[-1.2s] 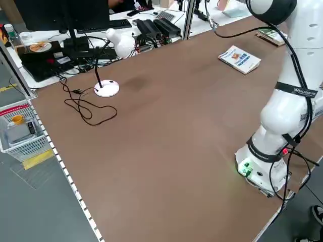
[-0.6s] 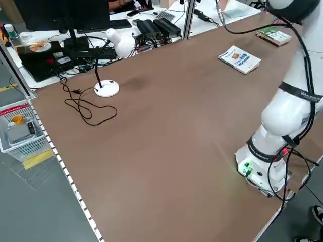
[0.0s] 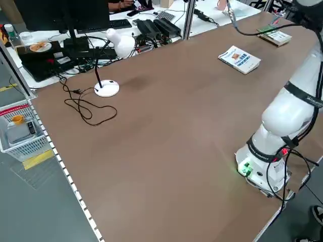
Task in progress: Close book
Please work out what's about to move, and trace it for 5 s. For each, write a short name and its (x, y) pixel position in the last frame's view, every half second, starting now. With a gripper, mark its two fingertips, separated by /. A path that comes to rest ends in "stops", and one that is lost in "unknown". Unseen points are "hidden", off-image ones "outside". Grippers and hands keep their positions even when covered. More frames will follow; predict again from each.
black robot gripper: outside outside (190, 7)/(207, 5) (187, 6)/(205, 4) (185, 5)/(203, 3) (183, 5)/(201, 2) (182, 5)/(200, 2) (182, 7)/(200, 4) stops

